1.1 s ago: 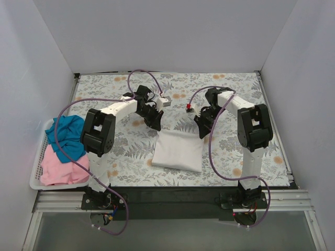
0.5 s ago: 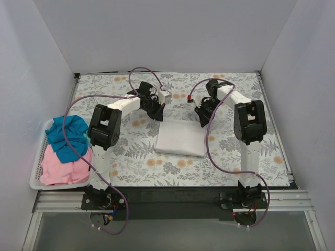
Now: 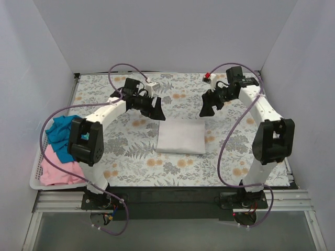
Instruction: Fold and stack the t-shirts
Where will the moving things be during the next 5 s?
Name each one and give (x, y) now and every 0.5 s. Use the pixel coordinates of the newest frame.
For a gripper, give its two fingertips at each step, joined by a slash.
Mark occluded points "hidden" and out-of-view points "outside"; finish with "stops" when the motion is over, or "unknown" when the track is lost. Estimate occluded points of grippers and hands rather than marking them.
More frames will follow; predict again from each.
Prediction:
folded white t-shirt: (181, 136) (181, 136) (181, 136) (181, 136) (181, 136) (179, 135) (171, 128) (171, 128) (146, 110) (120, 92) (111, 90)
robot's left gripper: (158, 116)/(166, 120) (172, 151)/(179, 148) (170, 153)/(176, 147) (162, 151)/(168, 144) (171, 118)/(176, 115) (167, 121)/(172, 116) (154, 103)/(166, 102) (161, 130)/(176, 136) (146, 118)/(161, 120) (110, 100)/(124, 100) (102, 96)/(115, 99)
robot's right gripper: (199, 115)/(206, 107) (178, 148)/(184, 148) (182, 151)/(188, 154) (191, 151)/(195, 154) (185, 120)/(189, 119) (191, 120)/(194, 122) (203, 105)/(209, 106) (214, 105)/(223, 105) (215, 108)/(225, 108) (217, 110)/(228, 109) (218, 111)/(228, 110)

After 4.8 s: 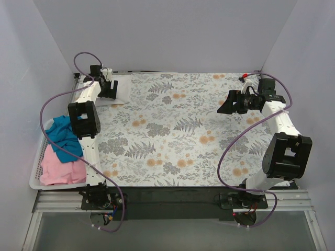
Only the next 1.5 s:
robot's left gripper: (102, 97)/(115, 99) (100, 94)/(115, 97) (119, 65)/(137, 72) (134, 116)/(150, 121)
robot's right gripper: (218, 111)/(228, 110) (218, 111)/(228, 110) (219, 107)/(230, 106) (220, 128)/(232, 125)

